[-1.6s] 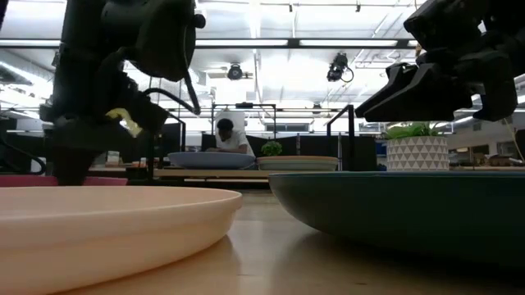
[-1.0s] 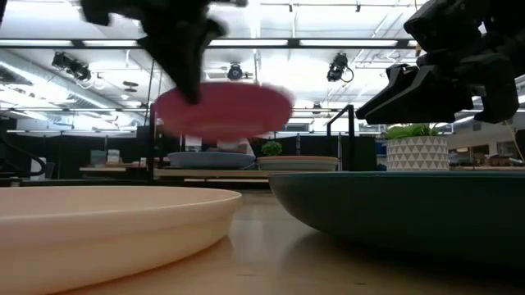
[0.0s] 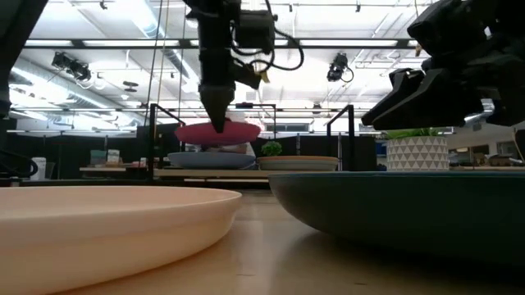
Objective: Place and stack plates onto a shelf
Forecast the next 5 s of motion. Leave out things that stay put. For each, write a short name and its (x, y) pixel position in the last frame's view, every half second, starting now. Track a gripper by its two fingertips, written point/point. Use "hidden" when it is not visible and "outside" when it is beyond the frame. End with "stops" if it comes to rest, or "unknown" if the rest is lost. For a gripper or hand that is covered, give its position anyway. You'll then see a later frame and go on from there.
pink plate: (217, 134) (215, 144) (213, 154) stops
robot's left gripper: (220, 133)/(220, 134) (223, 147)/(223, 148) (232, 135)/(235, 139) (215, 123)/(214, 114) (94, 80)/(83, 57) outside outside outside outside outside outside
robot's right gripper: (373, 127)/(363, 123) (376, 125)/(366, 122) (376, 126)/(366, 122) (374, 126)/(363, 122) (350, 105)/(342, 100) (327, 85)/(320, 81) (321, 79)/(313, 78) stops

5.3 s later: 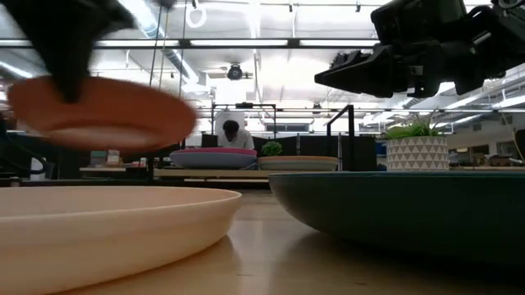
orange plate: (102, 114) (223, 116) (224, 129) (217, 144) (214, 149) stops
peach plate: (94, 232) (94, 232) (94, 232) (94, 232) (94, 232) (94, 232) (94, 232) (94, 232) (94, 232) (87, 217) (137, 144)
robot's left gripper: (77, 105)/(76, 106) (190, 114)/(189, 115) (217, 124)/(217, 124) (214, 140)/(213, 142) (245, 130)/(246, 134) (239, 143)/(241, 148) (258, 115)/(255, 109) (151, 99)/(134, 88) outside outside (76, 89)/(74, 89)
robot's right gripper: (324, 80)/(315, 79) (339, 108)/(328, 108) (354, 115)/(343, 114) (364, 117)/(352, 115) (362, 113)/(351, 112) (364, 113)/(352, 112) (365, 116)/(353, 114) (359, 102)/(348, 101) (345, 96)/(337, 93) (338, 90)/(330, 88) (340, 94)/(331, 94)

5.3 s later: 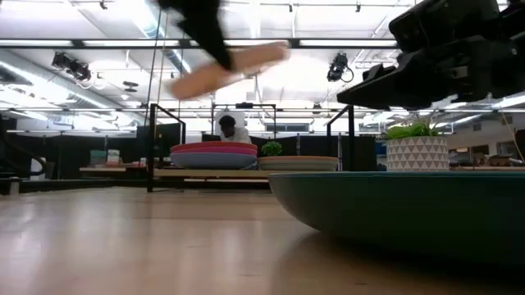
peach plate: (229, 70) (285, 114) (299, 126) (300, 151) (298, 158) stops
dark green plate: (414, 215) (414, 215) (414, 215) (414, 215) (414, 215) (414, 215) (414, 215) (403, 206) (346, 161) (293, 126) (257, 126)
robot's left gripper: (230, 69)/(230, 70) (290, 107)/(290, 107) (299, 125)/(299, 125) (295, 142)/(295, 144) (298, 142)/(299, 144) (278, 142)/(268, 141) (275, 124)/(247, 130) (304, 164)/(271, 180) (301, 203)/(284, 212) (221, 118)/(220, 118) (217, 112)/(217, 112)
robot's right gripper: (349, 97)/(338, 99) (371, 117)/(359, 117) (400, 115)/(385, 114) (408, 108)/(393, 108) (408, 109)/(393, 109) (405, 118)/(392, 115) (392, 122)/(382, 118) (391, 120)/(380, 116) (390, 119)/(380, 115) (386, 114)/(377, 110) (382, 111)/(376, 107)

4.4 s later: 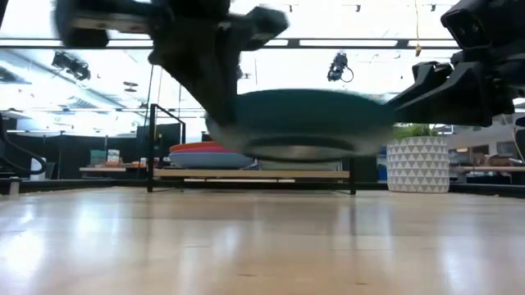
dark green plate: (300, 125) (264, 126) (228, 127) (213, 138) (212, 145) stops
beige plate: hidden hidden hidden hidden hidden hidden hidden hidden hidden (502, 195) (464, 168)
robot's left gripper: (235, 127)/(233, 128) (216, 108)/(215, 108) (219, 122)/(219, 122) (224, 130)/(225, 131) (225, 125)/(229, 129) (278, 100)/(279, 101) (275, 155)/(271, 162) (246, 114)/(243, 119) (232, 123)/(228, 127) (229, 122)/(222, 124) (238, 101)/(225, 108)
robot's right gripper: (390, 118)/(380, 114) (381, 110)/(375, 106) (386, 112)/(379, 107) (387, 111)/(380, 107) (388, 112)/(380, 107) (404, 106)/(393, 103) (393, 105)/(383, 105) (471, 141)/(447, 147) outside outside (449, 174)/(449, 174)

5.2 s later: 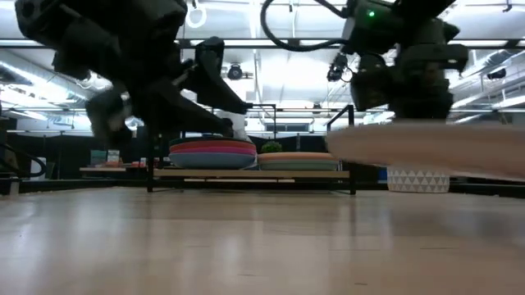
beige plate: (439, 149) (408, 122) (388, 105) (369, 88) (342, 82) (297, 115) (298, 130) (299, 144) (298, 152) stops
robot's left gripper: (245, 108)/(227, 125) (276, 98)/(264, 130) (297, 88)/(285, 122) (291, 100)/(286, 112) (294, 106)/(292, 113) (278, 122)/(277, 127) (282, 129)/(280, 132) (288, 140)/(285, 149) (297, 119)/(296, 129) (289, 139)/(288, 148) (279, 84)/(279, 85)
robot's right gripper: (423, 167)/(423, 167) (390, 158)/(390, 158) (375, 149)/(375, 149) (357, 142)/(357, 144) (338, 75)/(338, 82) (362, 19)/(361, 27) (374, 28)/(373, 36) (375, 22)/(373, 31) (378, 20)/(376, 28) (378, 19)/(376, 27) (388, 47)/(386, 53)

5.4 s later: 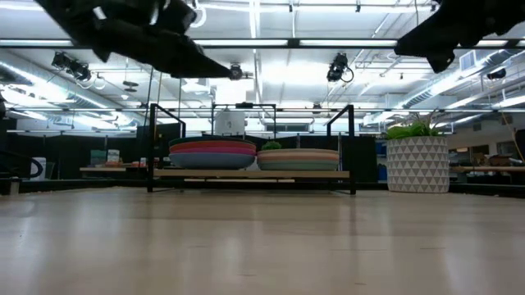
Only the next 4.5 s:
robot's left gripper: (232, 74)/(232, 74) (190, 64)/(189, 63) (163, 62)/(163, 62) (154, 65)/(154, 65) (145, 49)/(145, 49) stops
robot's right gripper: (397, 45)/(394, 52) (406, 56)/(403, 62) (411, 66)/(408, 72) stops

